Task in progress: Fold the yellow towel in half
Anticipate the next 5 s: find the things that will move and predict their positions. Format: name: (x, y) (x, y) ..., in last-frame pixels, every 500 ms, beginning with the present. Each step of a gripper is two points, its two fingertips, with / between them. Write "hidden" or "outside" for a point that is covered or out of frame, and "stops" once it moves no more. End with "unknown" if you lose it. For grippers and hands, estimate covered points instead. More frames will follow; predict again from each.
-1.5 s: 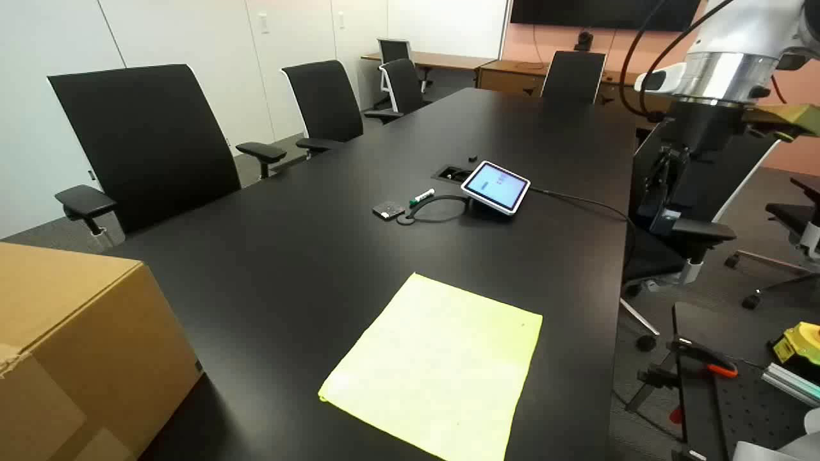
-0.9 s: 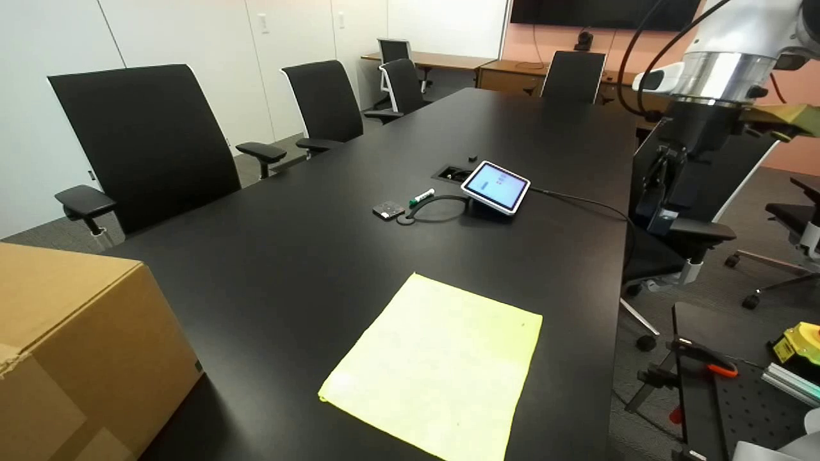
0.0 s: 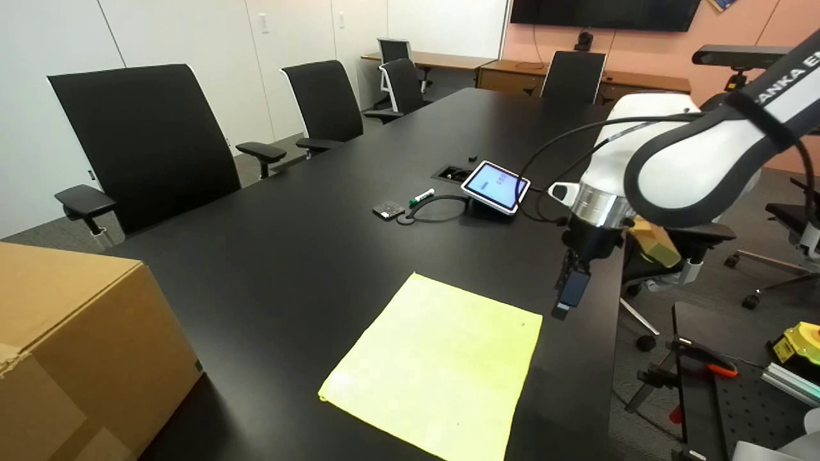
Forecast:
yellow towel: (439, 365) (439, 365) (439, 365) (439, 365) (439, 365) (439, 365) (440, 366) (441, 366) (437, 366) (426, 363) (414, 359)
gripper: (560, 290)/(557, 316) (536, 309)/(529, 333) (530, 313)/(522, 335) (529, 309)/(521, 331) (529, 308)/(521, 331) (529, 309)/(522, 330) (527, 313)/(523, 327) (523, 317)/(523, 319) (507, 306)/(506, 309) (471, 287)/(470, 289) (432, 276)/(430, 277)

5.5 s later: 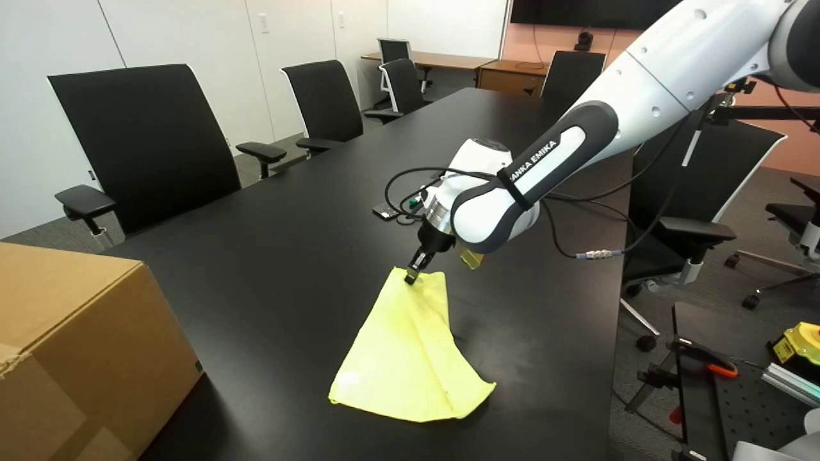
gripper: (411, 279)/(409, 281) (396, 268)/(390, 276) (399, 260)/(384, 280) (451, 309)/(442, 336) (488, 351)/(493, 392) (494, 367)/(510, 415) (481, 362)/(501, 412) (480, 364)/(501, 413) (475, 370)/(487, 401) (475, 372)/(476, 375) (460, 357)/(462, 362)

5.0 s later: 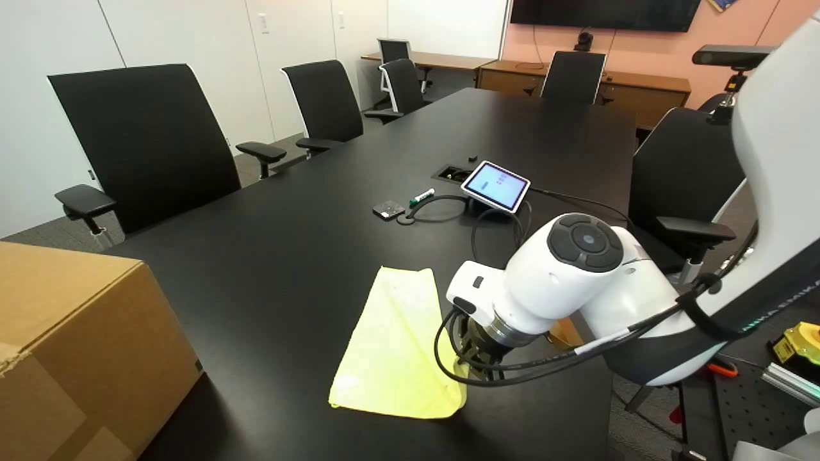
gripper: (460, 357)/(462, 362) (431, 350)/(432, 354) (388, 355)/(389, 359) (349, 369)/(350, 373) (396, 344)/(403, 370) (417, 343)/(425, 393) (424, 380)/(423, 439) (429, 399)/outside (434, 385)/(425, 444) (442, 375)/(433, 431) (443, 365)/(434, 418)

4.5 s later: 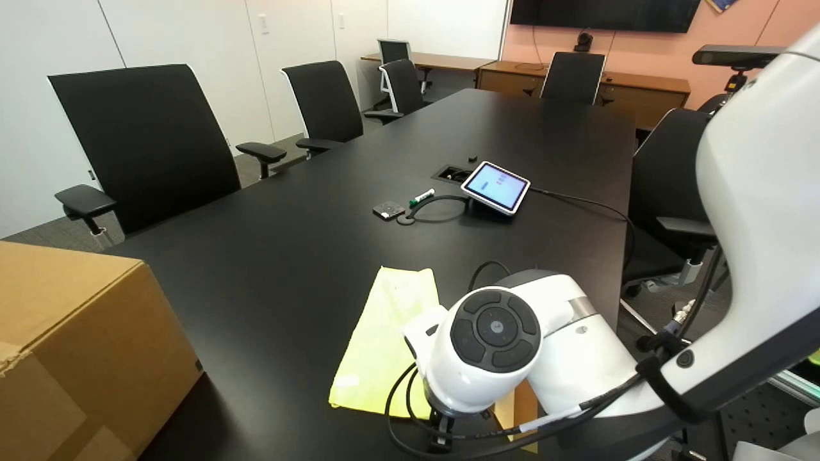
gripper: (441, 376)/(433, 432) (443, 365)/(434, 419) (445, 364)/(437, 416) (441, 352)/(430, 401) (440, 353)/(430, 403) (438, 366)/(429, 420) (435, 359)/(428, 412) (433, 349)/(426, 400) (432, 357)/(426, 401) (425, 373)/(423, 388) (413, 374)/(412, 378)

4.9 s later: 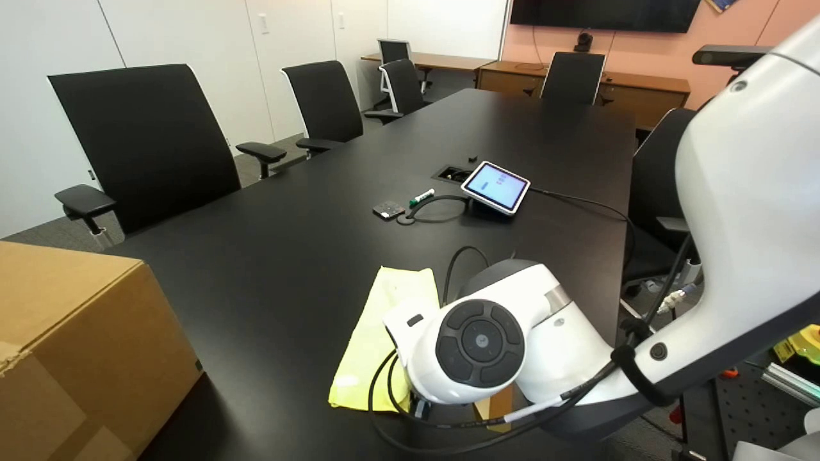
yellow towel: (393, 347) (386, 344) (378, 342) (364, 339) (348, 337) (342, 336) (339, 341) stops
gripper: (415, 375)/(415, 379) (391, 366)/(390, 372) (366, 351)/(365, 356) (335, 357)/(334, 362) (300, 350)/(298, 355) (296, 337)/(294, 340) (296, 339)/(290, 351) (261, 283)/(233, 321) (295, 256)/(261, 295) (344, 295)/(308, 331) (415, 306)/(383, 339)

